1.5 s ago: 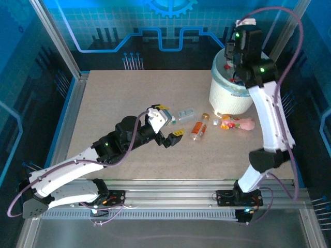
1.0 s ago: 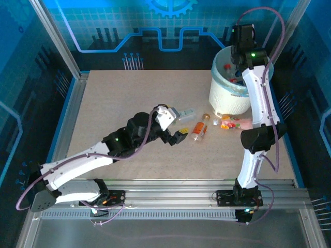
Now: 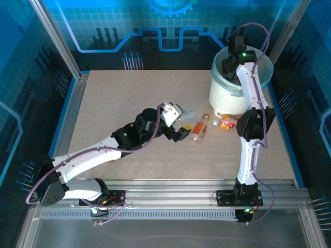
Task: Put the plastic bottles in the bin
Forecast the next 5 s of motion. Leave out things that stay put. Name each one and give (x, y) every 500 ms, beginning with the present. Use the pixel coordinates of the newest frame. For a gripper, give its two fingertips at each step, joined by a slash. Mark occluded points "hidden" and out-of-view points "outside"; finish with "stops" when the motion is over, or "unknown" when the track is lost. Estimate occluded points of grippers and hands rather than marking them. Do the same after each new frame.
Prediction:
brown coffee bottle: hidden hidden hidden hidden (115, 146) (117, 146) (124, 138) (147, 116) (166, 123) (175, 119) (208, 85)
robot's left gripper: (176, 108)/(190, 125) (175, 108)/(189, 125) (161, 108)/(178, 122) (113, 123)/(132, 125) (106, 139)/(124, 136) (112, 151)/(126, 149) (117, 142)/(127, 141) (150, 114)/(159, 119) (169, 122)/(175, 131) (170, 122)/(178, 133) (162, 103)/(176, 120)
robot's right gripper: (230, 67)/(244, 67) (231, 54)/(246, 56) (226, 59)/(240, 61) (186, 106)/(200, 104) (187, 116)/(201, 115) (188, 119)/(202, 118) (189, 120)/(203, 118) (176, 115)/(188, 112) (163, 119)/(174, 114) (168, 113)/(173, 111) (216, 55)/(224, 55)

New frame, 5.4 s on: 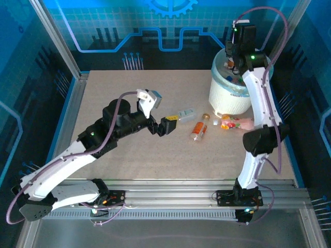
brown coffee bottle: (234, 58) (239, 61) (240, 63) (239, 63) (238, 64) (237, 64) stops
robot's left gripper: (163, 99)/(178, 116) (169, 101)/(184, 117) (169, 101)/(184, 117) (172, 102)/(187, 117) (173, 102)/(188, 118) (171, 102)/(186, 118) (159, 104)/(175, 120) (156, 105)/(172, 120) (156, 108)/(172, 122) (155, 111)/(172, 124) (178, 121)/(194, 130)
robot's right gripper: (235, 43)/(243, 43) (243, 50)/(250, 50) (243, 47)/(250, 48) (236, 43)/(243, 43) (230, 52)/(237, 52) (227, 59)/(238, 59) (234, 54)/(244, 55) (225, 55)/(230, 56) (243, 72)/(248, 73) (236, 65)/(243, 66) (231, 120)/(239, 122)

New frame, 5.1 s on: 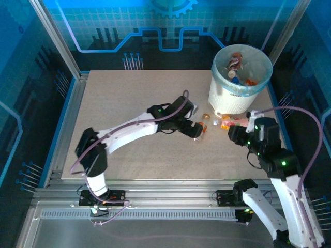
orange-label bottle: (200, 128) (200, 128) (200, 128) (195, 125) (190, 121) (182, 125) (177, 129) (196, 110) (223, 84) (244, 64) (245, 70)
robot's left gripper: (183, 122)/(198, 131) (189, 131)/(202, 139) (194, 133)/(205, 139) (192, 134)/(200, 139) (184, 127)/(192, 134) (179, 131)/(184, 140) (173, 134)/(178, 144) (170, 117)/(182, 134) (184, 107)/(197, 124) (180, 105)/(195, 119) (180, 106)/(195, 118)
robot's right gripper: (233, 126)/(242, 128) (246, 132)/(256, 135) (244, 136)/(255, 139) (244, 136)/(254, 139) (224, 128)/(233, 129) (200, 114)/(208, 112) (175, 109)/(182, 106) (192, 87)/(199, 85) (237, 45)/(247, 45) (250, 50)/(259, 49) (245, 58)/(258, 58)

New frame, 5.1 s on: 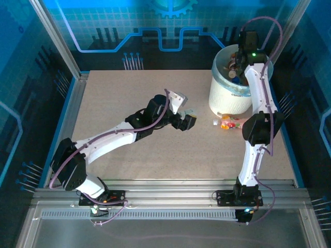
clear bottle with white and green cap: (182, 116) (182, 116) (182, 116) (183, 117) (185, 119) (186, 120) (184, 117) (179, 110) (176, 114) (173, 122) (176, 125)
robot's left gripper: (181, 106)/(195, 117) (181, 106)/(196, 116) (169, 98)/(186, 103) (171, 108)/(185, 116) (178, 115)/(188, 123) (182, 118)/(192, 128) (184, 120)/(191, 127) (176, 116)/(183, 122) (166, 123)/(172, 130) (168, 129)/(174, 138) (172, 130)/(178, 139)
robot's right gripper: (245, 58)/(258, 57) (246, 61)/(255, 61) (237, 58)/(252, 58) (217, 120)/(229, 118) (228, 130)/(242, 129) (228, 134)/(242, 133) (226, 135)/(240, 134) (206, 129)/(220, 128) (191, 118)/(204, 116) (172, 117)/(187, 116) (173, 117)/(187, 117)

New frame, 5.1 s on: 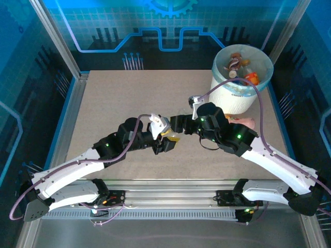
brown coffee bottle: (234, 65) (234, 65) hidden (234, 65) (235, 64) (235, 63) (236, 63) (232, 68) (226, 68) stops
clear bottle with white and green cap: (177, 125) (185, 117) (221, 71) (242, 65) (249, 70) (248, 70) (247, 70) (243, 72) stops
robot's left gripper: (174, 130)/(179, 139) (169, 120)/(181, 138) (177, 99)/(192, 116) (186, 94)/(201, 109) (186, 96)/(201, 110) (184, 96)/(199, 110) (184, 97)/(199, 110) (183, 98)/(198, 112) (183, 99)/(198, 112) (182, 102)/(196, 114) (184, 110)/(196, 123)
robot's right gripper: (172, 117)/(186, 116) (181, 104)/(192, 103) (222, 46)/(236, 47) (250, 46)/(264, 48) (246, 66)/(259, 67) (245, 73)/(257, 74) (249, 58)/(261, 60) (245, 65)/(251, 66) (246, 66)/(252, 67) (244, 59)/(259, 63) (257, 92)/(272, 99)

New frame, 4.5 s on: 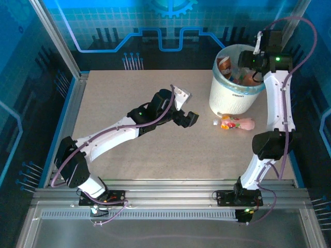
pink fruit-label bottle: (235, 123) (235, 123) (235, 123) (235, 123) (235, 123) (235, 123) (236, 124) (236, 123) (237, 123) (236, 126) (236, 98)
robot's left gripper: (182, 102)/(196, 114) (184, 110)/(197, 123) (197, 119)/(207, 132) (205, 118)/(216, 130) (209, 115)/(218, 127) (214, 117)/(221, 128) (214, 125)/(220, 133) (216, 131)/(220, 137) (211, 130)/(217, 139) (202, 118)/(209, 129) (192, 103)/(202, 115)
robot's right gripper: (245, 59)/(259, 62) (257, 93)/(272, 100) (255, 126)/(262, 137) (257, 117)/(262, 129) (252, 113)/(257, 125) (249, 116)/(254, 128) (249, 116)/(253, 128) (244, 117)/(247, 127) (248, 116)/(251, 125) (251, 119)/(257, 127) (241, 98)/(251, 102)

